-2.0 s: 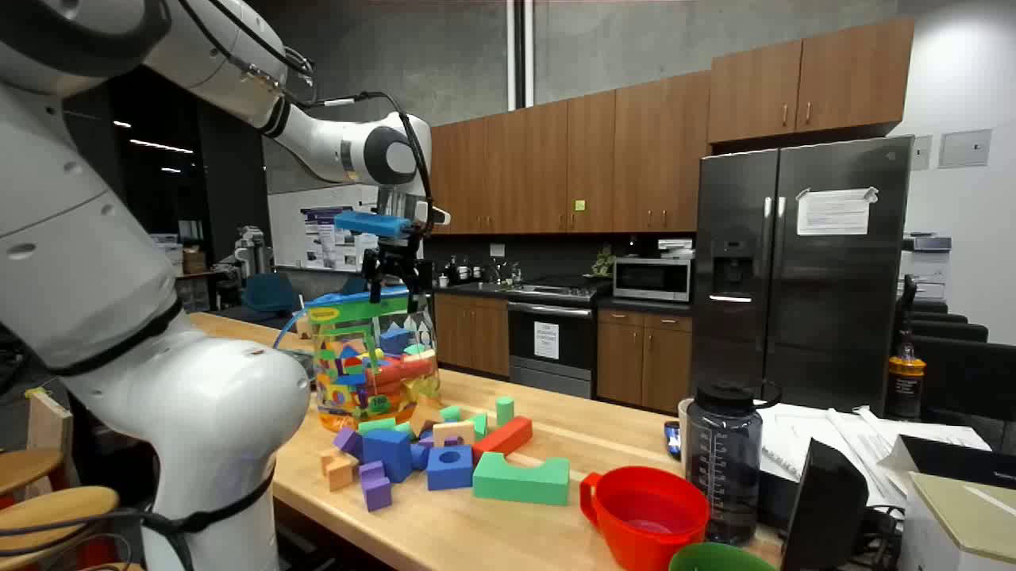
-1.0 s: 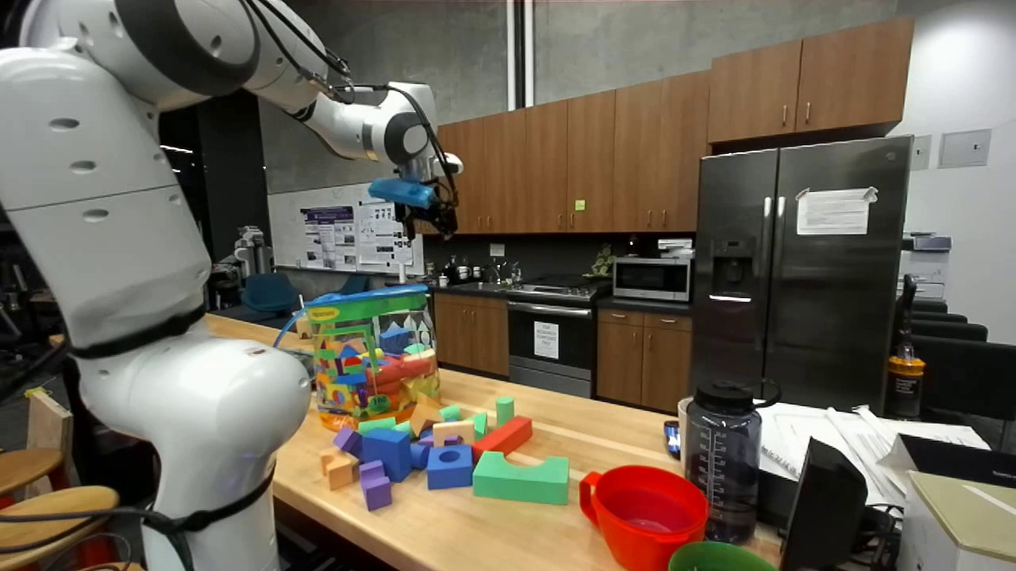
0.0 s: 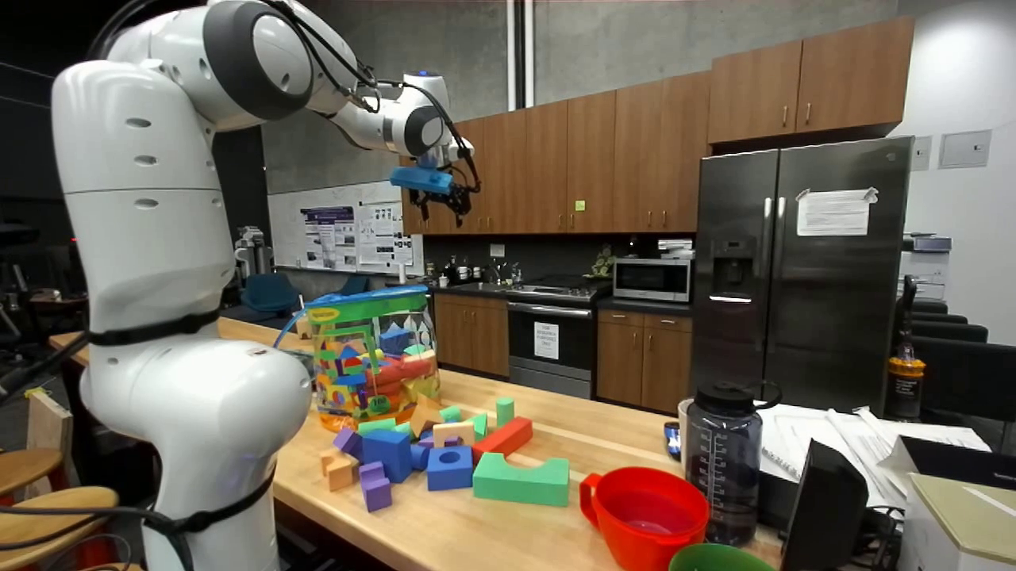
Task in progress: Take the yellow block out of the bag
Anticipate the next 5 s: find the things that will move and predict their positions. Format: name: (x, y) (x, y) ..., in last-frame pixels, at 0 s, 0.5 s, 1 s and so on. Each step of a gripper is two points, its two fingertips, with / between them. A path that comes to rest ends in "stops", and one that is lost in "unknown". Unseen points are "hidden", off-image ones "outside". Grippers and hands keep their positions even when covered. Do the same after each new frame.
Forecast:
gripper: (458, 227)/(427, 221) (443, 239)/(411, 232) (413, 249)/(380, 241) (365, 286)/(329, 275) (367, 314)/(328, 314) (378, 311)/(342, 317) (369, 319)/(335, 325) (368, 319)/(335, 327) (362, 330)/(329, 337) (358, 342)/(323, 346) (355, 348)/(319, 350)

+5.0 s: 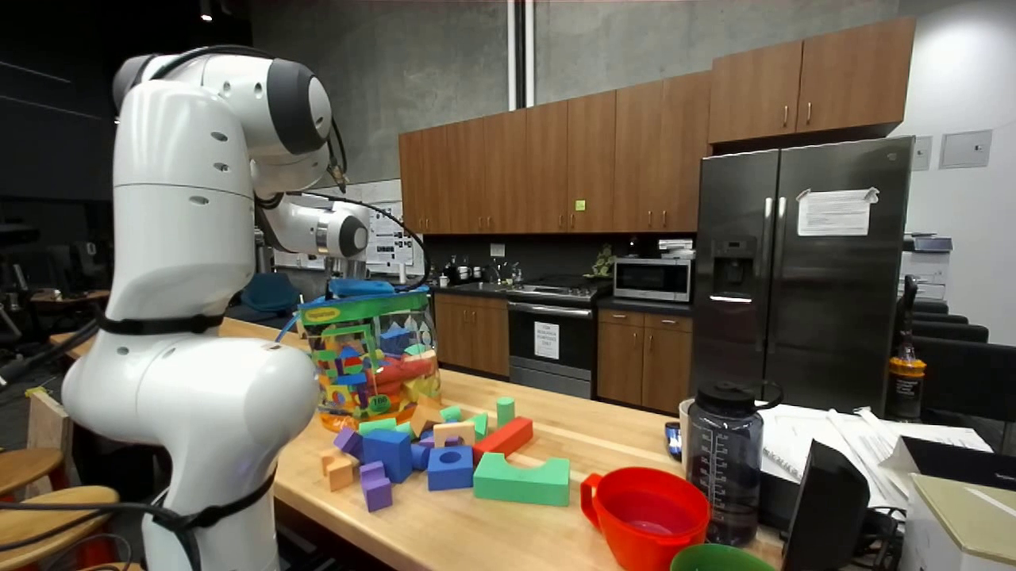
yellow-orange foam block: hidden hidden hidden hidden hidden (369, 316) (379, 286) (390, 267) (409, 261) (423, 270) (406, 330)
gripper: (355, 348)/(319, 350) (352, 349)/(316, 352) (351, 350)/(315, 353) (350, 355)/(321, 357) (351, 350)/(335, 351) (377, 315)/(362, 316) (382, 289)/(366, 288) (398, 268)/(382, 268) (418, 265)/(401, 265) (435, 271)/(417, 273) (419, 332)/(401, 333)

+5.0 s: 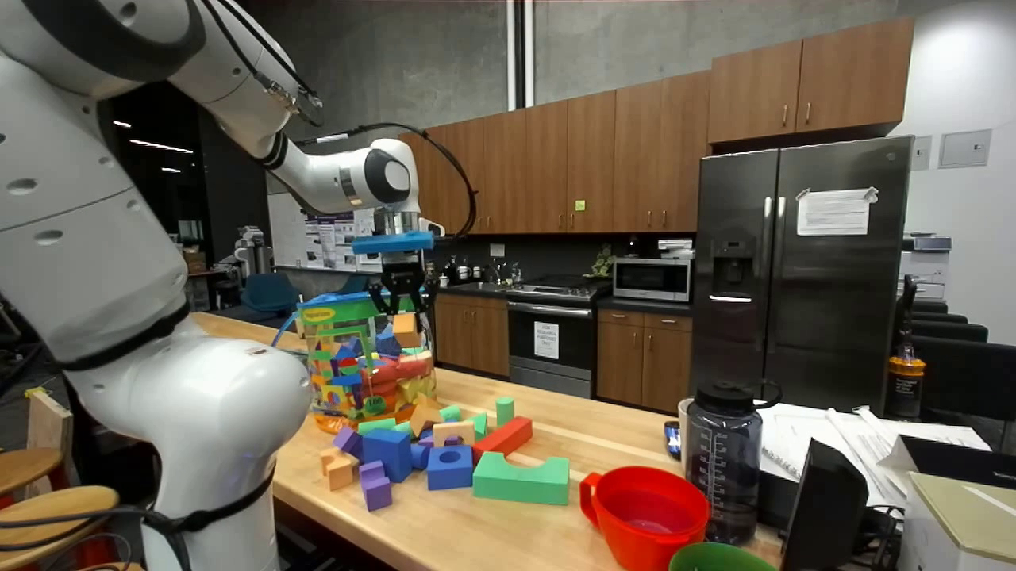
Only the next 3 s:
yellow-orange foam block: (406, 330) (393, 366) (393, 371) (391, 381) (386, 395) (383, 400) (382, 413)
gripper: (419, 332)/(401, 333) (406, 367)/(388, 369) (407, 372)/(389, 375) (409, 378)/(391, 382) (400, 393)/(382, 397) (396, 400)/(378, 403) (397, 401)/(374, 405)

